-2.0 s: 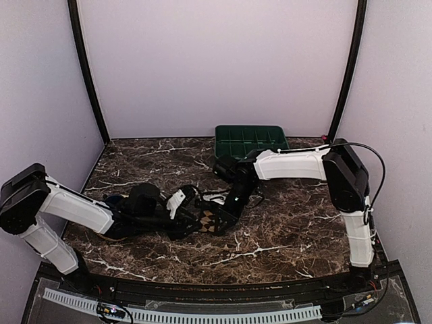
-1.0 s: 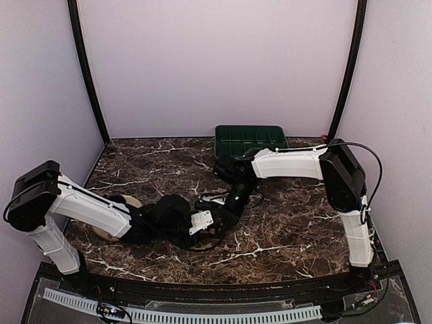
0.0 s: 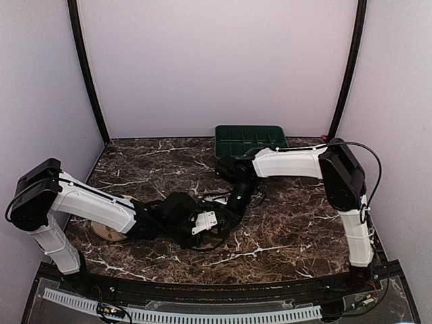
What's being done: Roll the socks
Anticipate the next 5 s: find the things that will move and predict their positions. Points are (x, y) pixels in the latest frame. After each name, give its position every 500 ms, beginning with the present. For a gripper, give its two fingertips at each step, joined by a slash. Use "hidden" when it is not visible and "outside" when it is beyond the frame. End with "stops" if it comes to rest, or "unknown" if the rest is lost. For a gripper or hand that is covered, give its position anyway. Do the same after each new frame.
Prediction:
brown argyle sock: (211, 223) (211, 224) (212, 224) (211, 225) (209, 225) (205, 225) stops
robot's left gripper: (206, 230)/(207, 233) (206, 234)/(207, 236) (210, 234)/(210, 236) (204, 240)/(205, 242) (201, 236)/(202, 237) (197, 235)/(198, 235) (194, 238)/(195, 238) stops
robot's right gripper: (220, 235)/(220, 234) (221, 237)/(224, 234) (222, 232)/(226, 229) (220, 222)/(225, 219) (228, 219)/(234, 215) (229, 218)/(235, 209) (215, 234)/(218, 222) (205, 244)/(206, 231) (204, 247)/(204, 235) (203, 244)/(202, 231) (204, 241)/(204, 233)

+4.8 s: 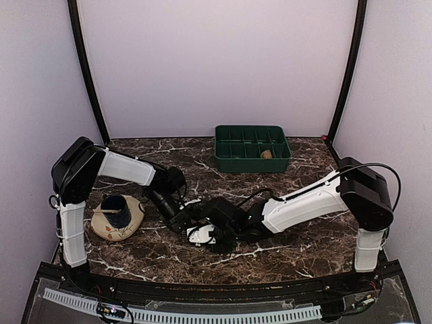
robot's left gripper: (193, 239)/(193, 239) (191, 239)/(192, 239) (187, 228)/(191, 228) (181, 217)/(186, 218) (170, 211)/(175, 213) (171, 216)/(177, 219) (174, 222)/(179, 227) (186, 231)/(191, 241) (190, 230)/(194, 240) (193, 229)/(196, 240) (194, 231)/(196, 236)

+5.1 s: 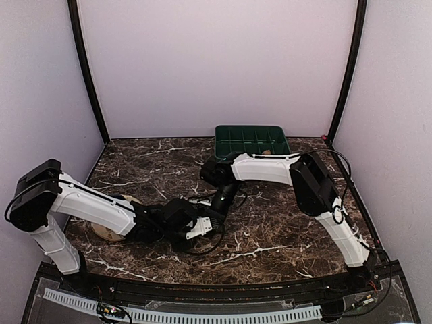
brown argyle sock: hidden hidden (201, 229) (199, 229) (196, 230) (193, 232) (192, 234) stops
robot's left gripper: (195, 232)/(196, 235) (196, 235)/(197, 237) (196, 237)/(197, 239) (192, 237)/(193, 239) (191, 240)/(192, 241) (188, 241)/(189, 242) stops
robot's right gripper: (205, 236)/(205, 236) (206, 236)/(207, 234) (214, 228)/(217, 227) (215, 219)/(218, 216) (211, 223)/(213, 217) (205, 248)/(206, 240) (195, 256)/(196, 248) (199, 234)/(202, 218) (208, 227)/(210, 212) (212, 233)/(215, 218) (202, 248)/(203, 232)

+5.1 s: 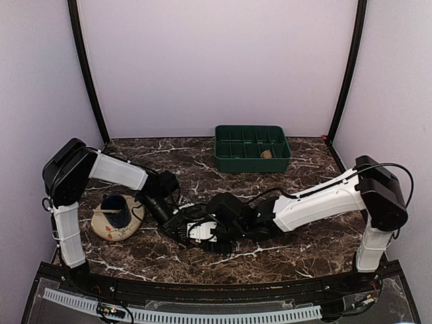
robot's left gripper: (186, 244)/(187, 244) (187, 244)/(187, 244) (187, 244)/(187, 244) (187, 244)/(187, 244) (182, 232)/(185, 233) (177, 224)/(181, 225) (168, 218)/(173, 220) (171, 225)/(177, 230) (186, 229)/(191, 238) (185, 236)/(189, 246) (187, 235)/(189, 246)
robot's right gripper: (201, 249)/(201, 233) (195, 250)/(195, 234) (195, 251)/(195, 237) (196, 243)/(196, 241) (197, 242)/(197, 240) (195, 242)/(195, 240) (194, 243)/(194, 241) (196, 242)/(197, 242) (199, 240)/(200, 239) stops

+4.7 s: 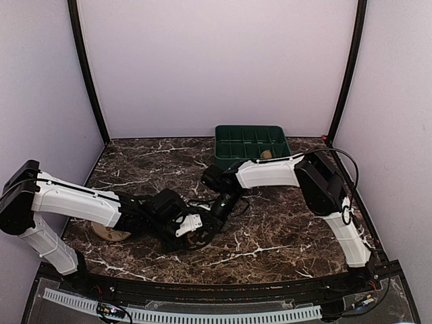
robot's left gripper: (186, 235)/(189, 246) (188, 233)/(190, 245) (190, 234)/(192, 246) (191, 239)/(192, 245) (192, 242)/(192, 246) (192, 245)/(193, 247) (189, 247)/(190, 249) stops
robot's right gripper: (201, 241)/(201, 240) (200, 241)/(201, 241) (201, 242)/(201, 241) (201, 241)/(201, 241) (200, 240)/(203, 239) (204, 234)/(207, 233) (209, 228)/(214, 226) (219, 225)/(224, 221) (206, 266)/(208, 257) (193, 285)/(193, 274) (200, 232)/(205, 215)

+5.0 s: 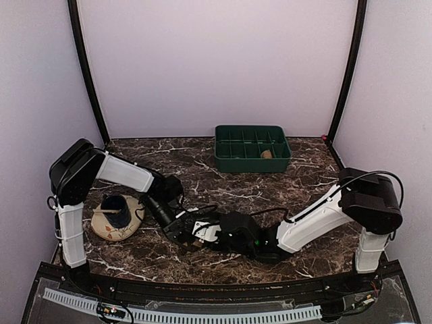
robot's left gripper: (189, 249)/(189, 250) (188, 248)/(189, 249) (191, 243)/(192, 243) (191, 243)/(192, 243) (191, 243)/(192, 243) (192, 242)/(192, 243) (191, 241)/(192, 242) (187, 233)/(190, 235) (179, 224)/(182, 226) (164, 215)/(170, 218) (162, 217)/(168, 220)
robot's right gripper: (200, 232)/(205, 215) (214, 230)/(218, 213) (213, 245)/(214, 228) (205, 250)/(205, 234) (200, 247)/(199, 236) (202, 244)/(201, 233) (200, 238)/(200, 237) (200, 237)/(200, 235) (196, 236)/(196, 235) stops

